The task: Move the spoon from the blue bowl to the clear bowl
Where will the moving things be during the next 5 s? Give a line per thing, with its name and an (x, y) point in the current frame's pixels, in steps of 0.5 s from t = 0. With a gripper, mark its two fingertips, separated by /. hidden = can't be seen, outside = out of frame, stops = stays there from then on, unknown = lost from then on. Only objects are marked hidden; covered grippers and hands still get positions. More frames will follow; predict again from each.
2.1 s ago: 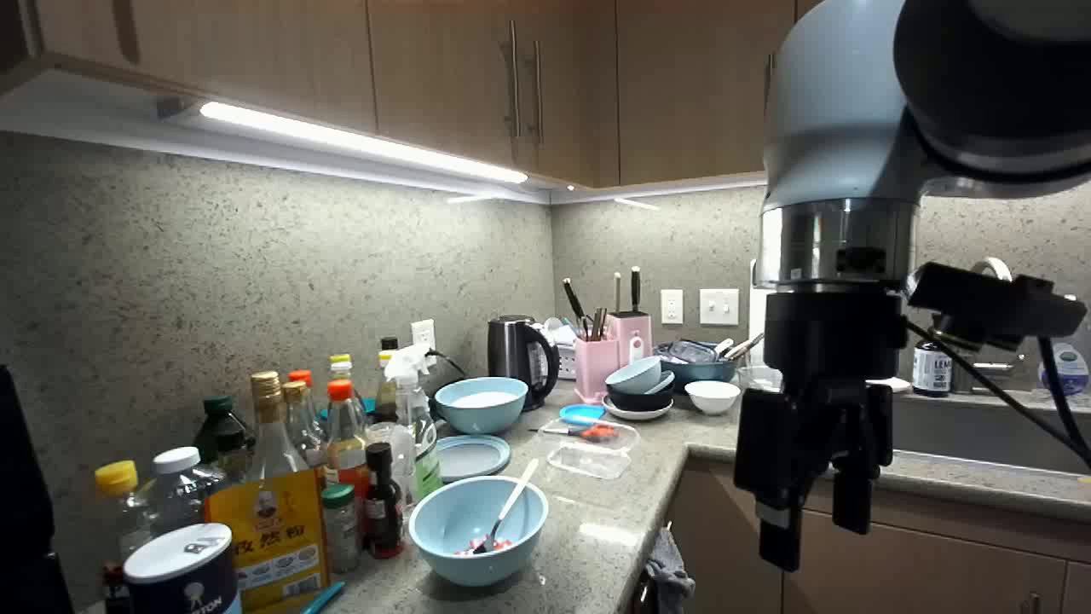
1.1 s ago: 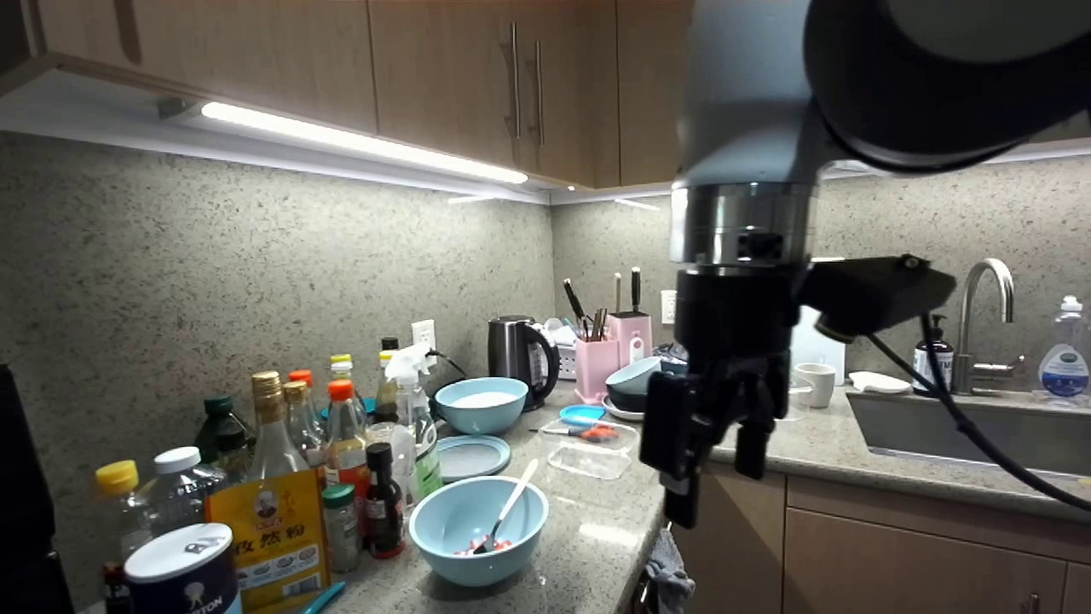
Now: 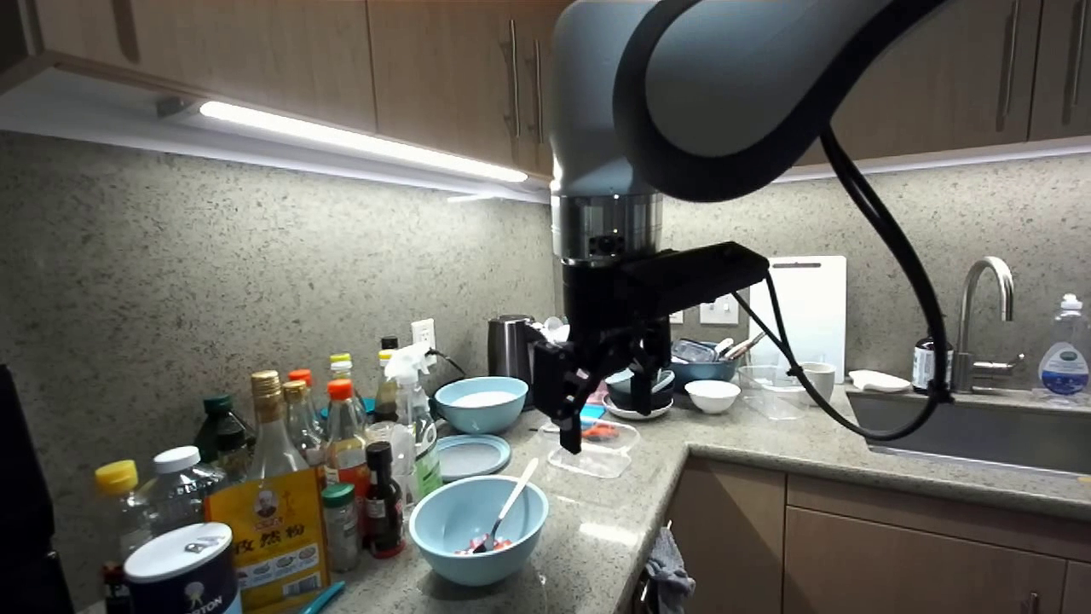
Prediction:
light blue bowl with red and white pieces: (479, 530) (479, 530) (479, 530) (479, 530) (479, 530) (479, 530) (480, 529) (480, 526) (481, 524) (462, 536) (458, 541)
gripper: (638, 413)/(573, 447) (636, 403)/(581, 431) (619, 415)/(566, 443) (596, 425)/(538, 438) (581, 434)/(526, 436) (576, 450)/(520, 445) (564, 451)/(513, 438) (579, 482)/(524, 473) (563, 494)/(528, 488) (521, 484)/(513, 482) (514, 477)/(492, 472)

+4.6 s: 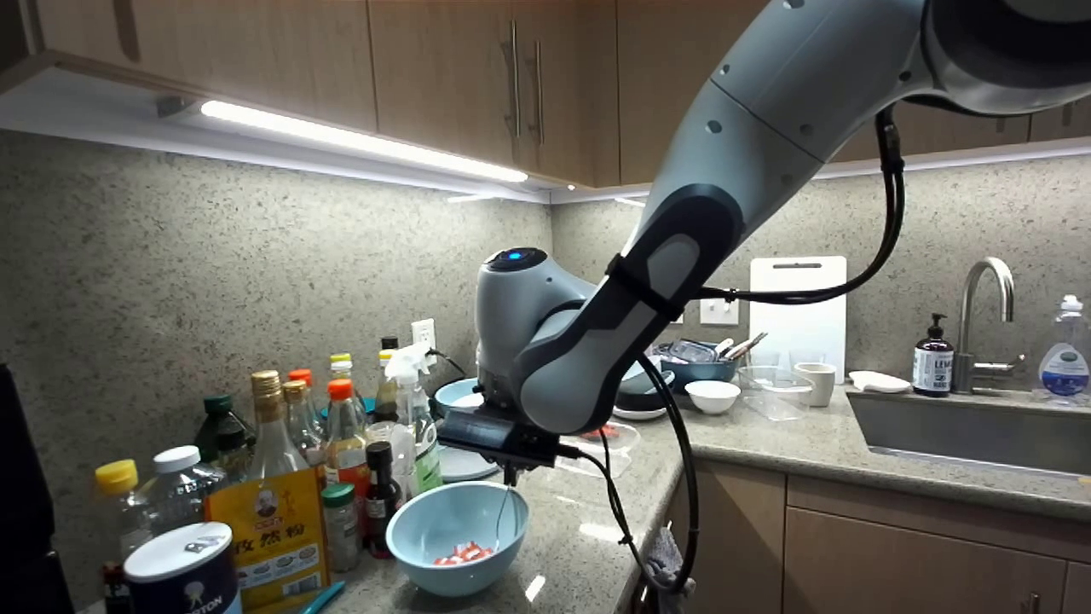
metal spoon: (501, 517) (489, 516) (481, 515) (479, 517) (474, 521) (471, 524) (477, 499) (482, 474) (507, 446) (541, 416) (575, 387)
gripper: (512, 481)/(509, 480) (517, 476)/(489, 469) (542, 464)/(490, 452) (542, 478)/(488, 467) (525, 499)/(470, 491) (498, 497)/(469, 493) (483, 468)/(482, 468) (500, 419)/(499, 418) (542, 374)/(542, 373) (615, 356)/(614, 355) (616, 351)/(616, 350)

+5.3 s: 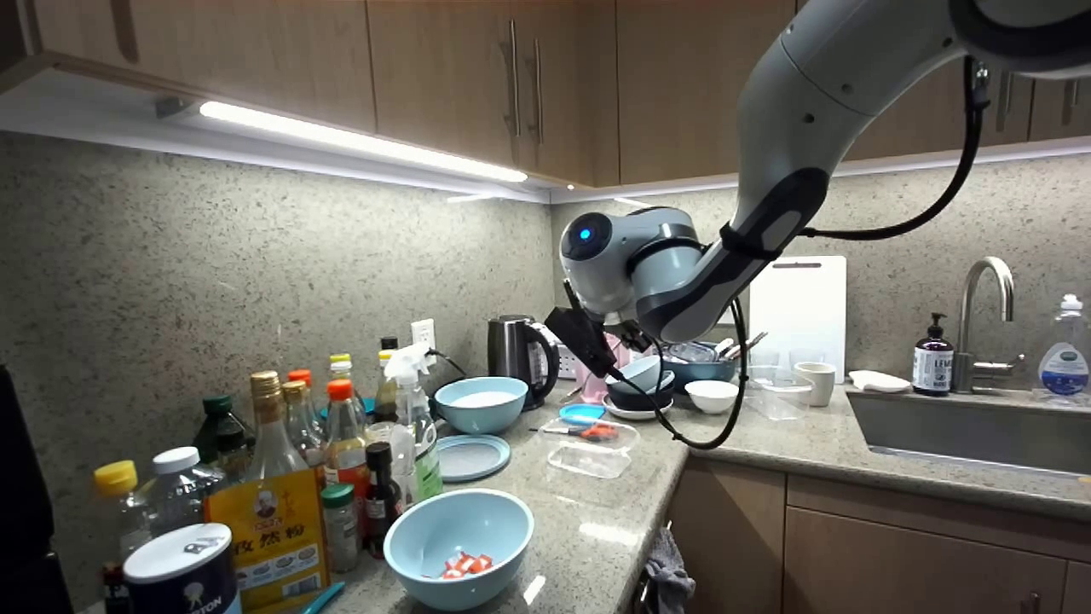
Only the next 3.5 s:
metal spoon: (585, 379) (588, 401) (583, 409) (581, 424) (580, 435) (581, 438) (582, 445) (583, 450)
gripper: (628, 343)/(627, 343) (634, 359)/(634, 358) (631, 368)/(630, 367) (629, 380)/(629, 379) (622, 394)/(621, 393) (621, 395)/(607, 383) (617, 384)/(594, 362) (615, 382)/(591, 359)

